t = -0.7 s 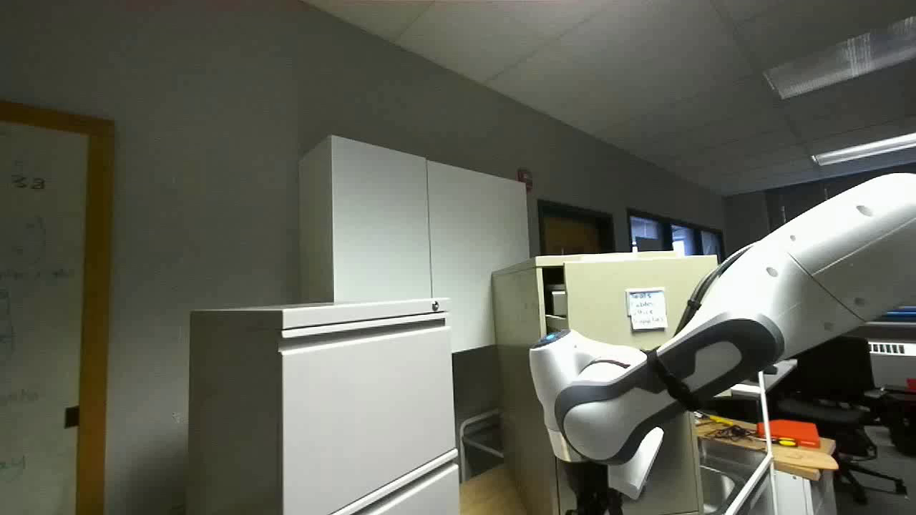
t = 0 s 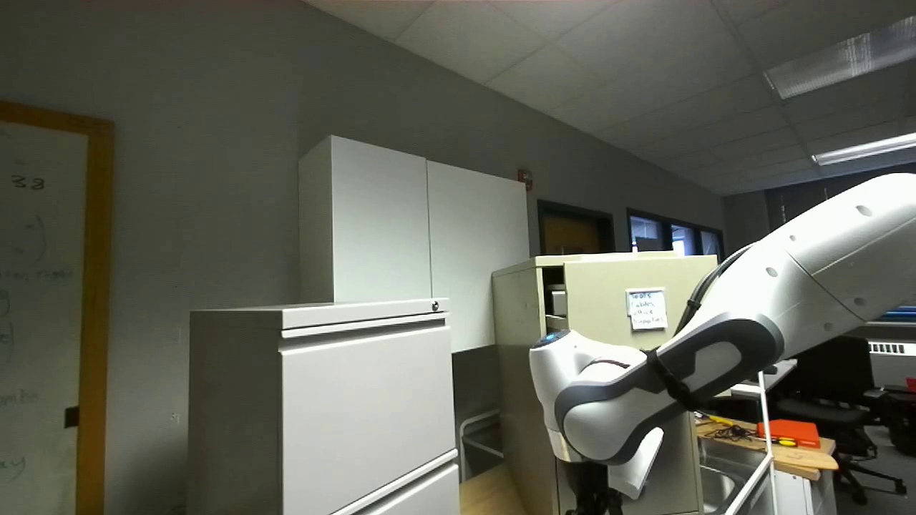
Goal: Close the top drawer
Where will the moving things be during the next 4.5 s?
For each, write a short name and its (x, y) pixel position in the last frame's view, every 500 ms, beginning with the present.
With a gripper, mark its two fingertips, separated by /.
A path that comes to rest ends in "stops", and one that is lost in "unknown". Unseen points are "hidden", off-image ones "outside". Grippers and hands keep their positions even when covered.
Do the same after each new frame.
gripper: outside outside (612, 495)/outside (589, 452)/(582, 469) (578, 409)/(577, 410) (594, 367)/(594, 368) (596, 336)/(596, 337) (587, 336)/(587, 336) (578, 337)/(578, 337) (573, 336)/(573, 336)

